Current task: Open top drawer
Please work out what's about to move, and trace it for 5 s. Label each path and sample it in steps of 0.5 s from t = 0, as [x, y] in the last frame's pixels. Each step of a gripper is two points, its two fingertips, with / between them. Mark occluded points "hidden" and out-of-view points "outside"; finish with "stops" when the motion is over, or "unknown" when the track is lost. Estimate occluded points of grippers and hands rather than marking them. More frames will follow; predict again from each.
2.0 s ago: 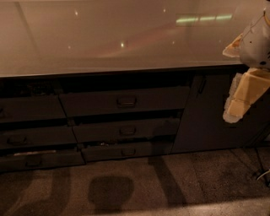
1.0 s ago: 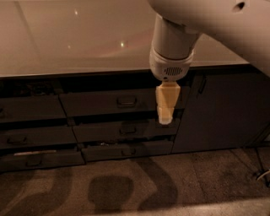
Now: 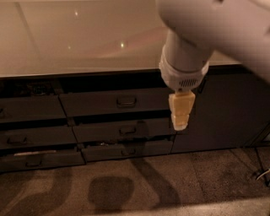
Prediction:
yellow two-finger gripper: [160, 66]/[179, 129] [162, 75]/[184, 141] [161, 78]/[182, 144] [161, 81]/[181, 138] [163, 87]/[183, 135] [163, 90]/[183, 135] [155, 86]/[175, 127] [150, 82]/[170, 121] [150, 83]/[172, 123] [153, 87]/[176, 127] [155, 86]/[174, 127]

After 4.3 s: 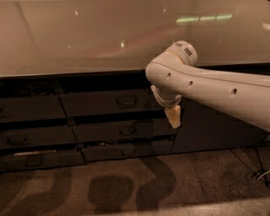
yellow two-finger gripper: [152, 87]/[176, 127] [154, 86]/[175, 127] [157, 85]/[172, 128] [160, 84]/[170, 128] [162, 83]/[171, 127] [168, 80]/[175, 124] [169, 81]/[175, 124] [170, 81]/[176, 124] [172, 82]/[177, 123] [172, 83]/[176, 121] [165, 81]/[170, 119]

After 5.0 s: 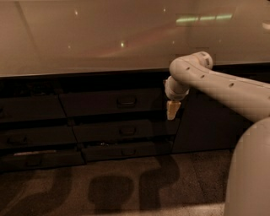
yellow two-finger gripper: [165, 81]/[170, 119] [161, 82]/[167, 120] [161, 84]/[168, 120] [163, 86]/[170, 120] [163, 86]/[170, 120] [163, 87]/[168, 115] [164, 89]/[167, 110] [164, 92]/[165, 104] [164, 94]/[165, 102] [165, 95]/[166, 103] [165, 95]/[166, 104]

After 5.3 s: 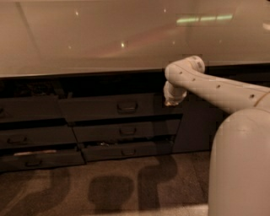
dark gray drawer: [126, 102] [126, 103] [126, 104] [126, 104] [126, 105] [126, 107] [126, 108] [126, 108] [126, 109] [126, 110] [127, 111]
green chip bag: hidden hidden [115, 80] [115, 80] [115, 81] [114, 83] [114, 84] [114, 85] [114, 86] [114, 87] [114, 88]
yellow two-finger gripper: [165, 95]/[166, 105] [166, 96]/[167, 106] [166, 97]/[168, 108] [166, 96]/[169, 109] [166, 95]/[169, 110] [167, 98]/[170, 113] [167, 100]/[170, 116] [167, 100]/[171, 116] [167, 101]/[171, 117] [167, 104]/[172, 120] [167, 105]/[173, 121]

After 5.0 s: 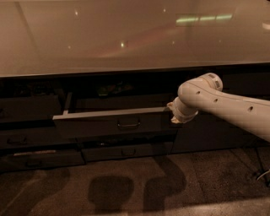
dark gray drawer: [127, 111] [127, 111] [127, 111] [127, 112] [127, 113] [127, 113] [127, 113] [127, 116] stops
green chip bag: [114, 88] [114, 88] [114, 89] [114, 90] [114, 91] [114, 91] [114, 92] [115, 95] stops
yellow two-finger gripper: [167, 105]/[173, 121] [167, 105]/[173, 121] [167, 106]/[173, 122] [168, 107]/[173, 124] [167, 108]/[173, 124] [168, 108]/[173, 125] [168, 110]/[173, 125] [168, 100]/[178, 127] [168, 87]/[183, 129] [170, 85]/[183, 125] [171, 94]/[178, 116]

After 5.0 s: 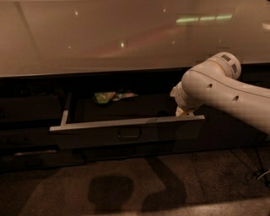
dark gray drawer: [127, 116] [127, 116] [127, 116] [127, 116] [127, 116] [127, 116] [127, 116] [127, 116] [128, 119] [128, 122] [129, 127]
green chip bag: [115, 96] [115, 96] [115, 96] [115, 96] [115, 96] [115, 96] [115, 96] [115, 96] [114, 98] [114, 101] [113, 105]
yellow two-finger gripper: [171, 94]/[178, 116] [173, 101]/[176, 110] [173, 103]/[175, 108] [168, 104]/[170, 108] [167, 105]/[169, 109] [169, 106]/[170, 111] [169, 108]/[171, 112] [168, 110]/[170, 114] [168, 113]/[170, 117] [168, 116]/[170, 120] [167, 119]/[175, 132]

